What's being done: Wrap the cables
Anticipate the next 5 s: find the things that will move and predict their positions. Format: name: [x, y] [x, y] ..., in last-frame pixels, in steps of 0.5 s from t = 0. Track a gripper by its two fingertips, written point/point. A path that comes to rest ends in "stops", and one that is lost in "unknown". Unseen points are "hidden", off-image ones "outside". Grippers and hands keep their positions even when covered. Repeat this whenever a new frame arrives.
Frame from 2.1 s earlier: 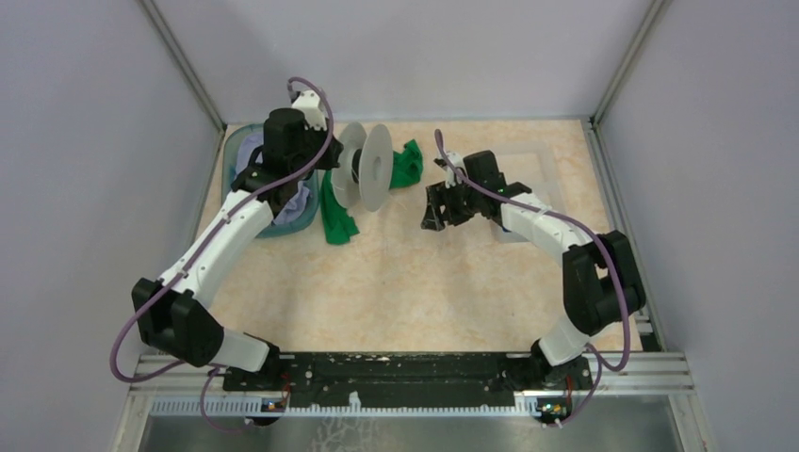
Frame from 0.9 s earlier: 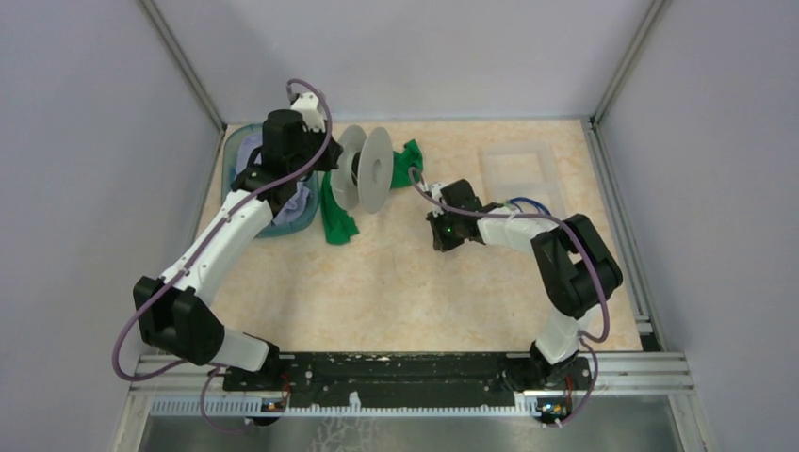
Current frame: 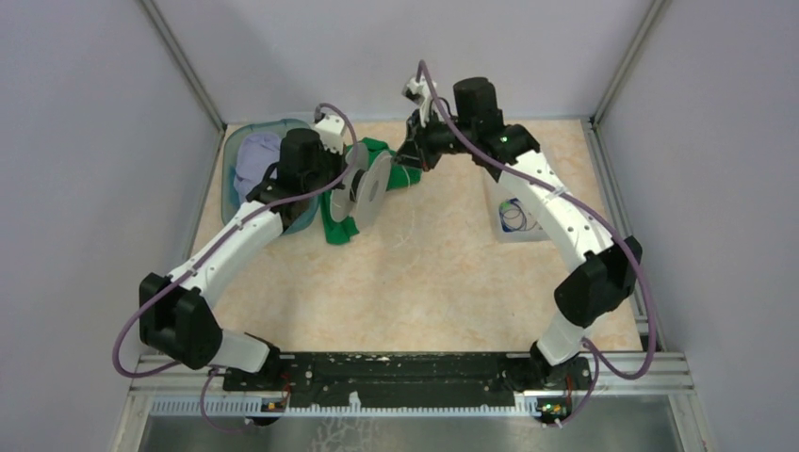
grey plastic spool: [361, 186] [370, 189] [378, 190] [373, 178] [363, 166] [365, 164] [370, 157] [375, 168] [379, 178] stops
thin white cable: [397, 182] [398, 179] [401, 178] [406, 182] [401, 166] [391, 163] [371, 155] [370, 161] [377, 176] [388, 184] [397, 197]
robot's left gripper: [346, 165]/[346, 165] [356, 172]/[356, 172] [357, 165]/[357, 165] [345, 153]/[345, 153] [336, 145]/[336, 145] [339, 144]/[339, 144] [339, 123]/[339, 123] [343, 139]/[343, 139] [349, 144]/[349, 144] stops
robot's right gripper: [391, 161]/[391, 161] [420, 146]/[420, 146] [429, 182]/[429, 182] [419, 205]/[420, 205] [418, 216]/[426, 213] [436, 187]/[450, 181] [444, 163]/[459, 158] [445, 168]/[459, 163] [433, 203]/[445, 203] [418, 222]/[428, 222] [407, 229]/[416, 229]

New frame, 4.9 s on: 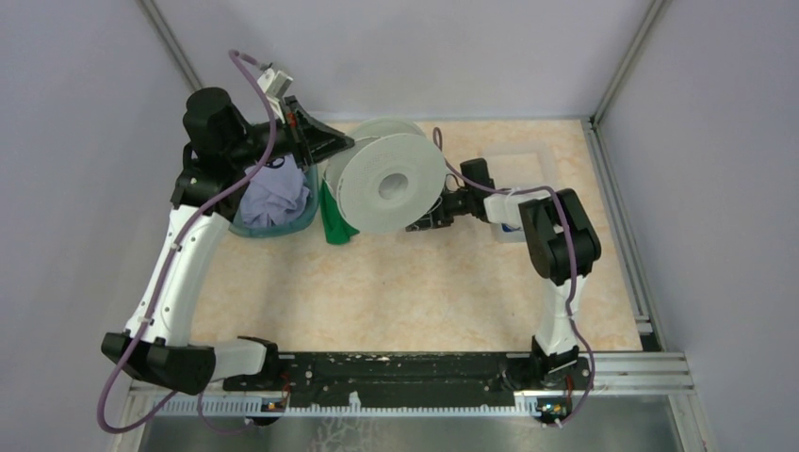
grey plastic spool: [385, 176] [387, 171] [386, 161] [373, 144] [364, 139] [362, 140] [368, 143] [373, 145] [378, 149] [361, 149] [358, 163]
thin white cable: [395, 195] [407, 207] [407, 205] [400, 196] [398, 193] [395, 188] [388, 180] [382, 164] [379, 158] [366, 166] [355, 184]
robot's left gripper: [353, 140]/[353, 140] [354, 135]/[354, 135] [351, 126]/[351, 126] [340, 113]/[340, 113] [333, 112]/[333, 112] [331, 111]/[331, 111] [332, 114]/[332, 114] [339, 117]/[339, 117] [340, 120]/[340, 120] [319, 116]/[319, 116] [342, 145]/[342, 145]
robot's right gripper: [407, 228]/[416, 228] [407, 243]/[413, 242] [404, 249]/[410, 249] [406, 255]/[408, 254] [410, 257]/[410, 257] [413, 249]/[418, 247] [403, 219]/[413, 213] [408, 193]/[422, 190] [413, 186]/[413, 186] [398, 219]/[399, 218] [366, 216]/[366, 216]

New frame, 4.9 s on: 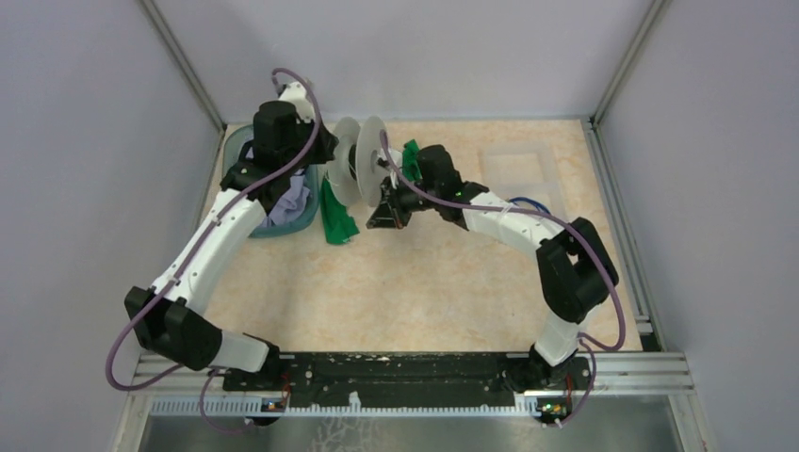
grey plastic spool: [357, 161] [363, 172] [370, 181] [374, 186] [377, 189] [383, 189] [384, 186] [382, 180] [374, 167] [365, 169] [364, 180]
thin white cable: [353, 185] [364, 180] [381, 177] [392, 176] [395, 177] [397, 179] [393, 179] [388, 177] [381, 172] [369, 183] [358, 203]
robot's left gripper: [336, 139]/[336, 139] [349, 154]/[349, 154] [359, 163]/[359, 163] [364, 163]/[364, 163] [366, 166]/[366, 166] [369, 163]/[369, 163] [366, 158]/[366, 158] [364, 156]/[364, 156] [350, 143]/[350, 143] [339, 147]/[339, 147] [340, 161]/[340, 161]
robot's right gripper: [368, 224]/[368, 224] [371, 194]/[371, 193] [393, 167]/[393, 167] [410, 156]/[410, 156] [425, 165]/[429, 164] [433, 179]/[438, 177] [440, 187]/[445, 185] [442, 181]/[443, 181] [431, 212]/[431, 211] [394, 241]/[395, 240] [370, 236]/[370, 236]

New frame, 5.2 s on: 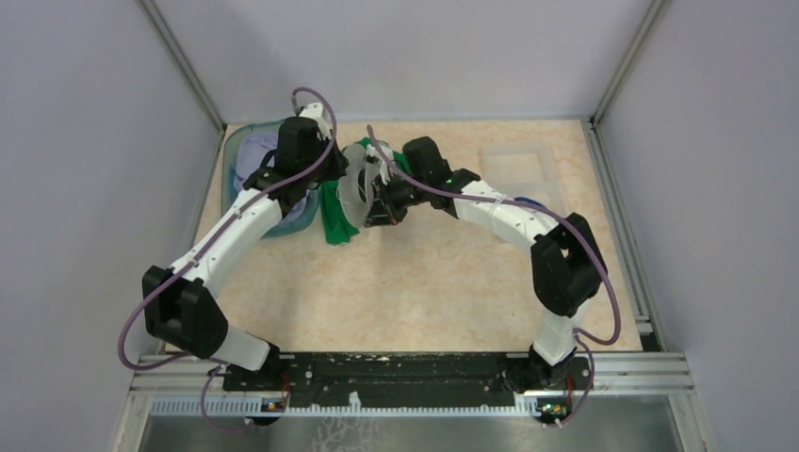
grey plastic spool: [363, 185] [364, 187] [366, 189] [369, 189] [375, 192] [384, 197] [388, 199] [392, 200] [392, 205] stops
thin white cable: [353, 212] [357, 209] [366, 201] [380, 192] [391, 186] [396, 185] [398, 187] [395, 190] [393, 195] [390, 200] [388, 209]
robot's left gripper: [345, 161]/[345, 161] [350, 159]/[350, 159] [352, 162]/[352, 162] [356, 164]/[356, 164] [363, 161]/[363, 161] [378, 168]/[378, 168] [382, 170]/[382, 170] [386, 175]/[386, 175] [382, 182]/[382, 182] [381, 183]/[381, 183] [366, 177]/[366, 177]
robot's right gripper: [364, 224]/[364, 224] [362, 210]/[363, 209] [365, 193]/[366, 192] [375, 173]/[375, 173] [381, 169]/[381, 168] [380, 169]/[380, 169] [393, 168]/[393, 168] [401, 179]/[401, 179] [413, 178]/[414, 176] [421, 182]/[422, 179] [423, 162]/[436, 147]

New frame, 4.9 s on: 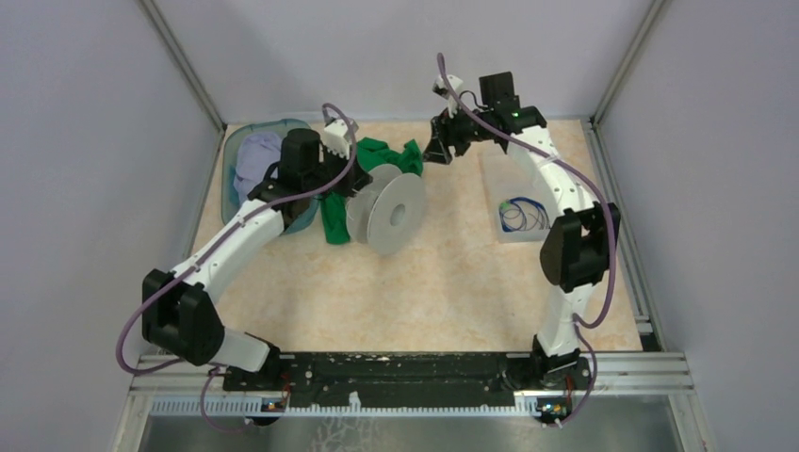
grey plastic spool: [387, 210] [404, 215] [428, 225] [431, 227] [427, 226] [421, 232] [421, 232] [421, 232] [421, 232] [419, 231] [417, 227]
thin white cable: [383, 207] [402, 215] hidden hidden hidden hidden hidden hidden hidden hidden hidden
robot's left gripper: [371, 178]/[371, 178] [381, 187]/[381, 187] [406, 202]/[406, 202] [410, 204]/[414, 199] [396, 194]/[404, 188] [387, 191]/[397, 189] [373, 183]/[385, 190] [370, 214]/[383, 228] [375, 224]/[388, 238] [383, 217]/[398, 233] [386, 213]/[395, 240]
robot's right gripper: [422, 159]/[433, 146] [428, 187]/[441, 175] [437, 206]/[452, 191] [432, 218]/[446, 205] [434, 226]/[447, 215] [433, 228]/[446, 217] [455, 224]/[470, 213] [463, 242]/[474, 235] [463, 246]/[464, 246] [450, 265]/[451, 265] [442, 265]/[443, 265]

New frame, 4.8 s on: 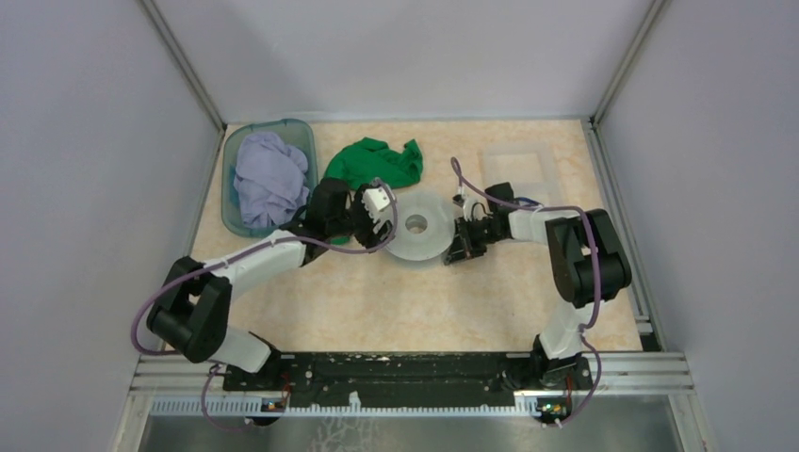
grey plastic spool: [417, 227] [417, 226] [418, 226] [434, 219] [437, 217] [440, 215] [443, 214] stops
robot's left gripper: [381, 213]/[395, 236] [391, 228]/[389, 258] [403, 227]/[393, 253] [424, 227]/[423, 247] [442, 219]/[449, 236] [439, 224]/[453, 247] [433, 220]/[445, 248] [416, 204]/[430, 230] [408, 199]/[423, 225] [399, 195]/[416, 218] [384, 188]/[404, 208]
robot's right gripper: [445, 262]/[445, 262] [441, 262]/[441, 262] [442, 262]/[442, 262] [454, 250]/[455, 250] [461, 245]/[469, 246] [461, 245]/[472, 245] [450, 251]/[460, 251] [443, 246]/[460, 241] [458, 233]/[483, 226] [469, 232]/[489, 224] [473, 233]/[490, 228]

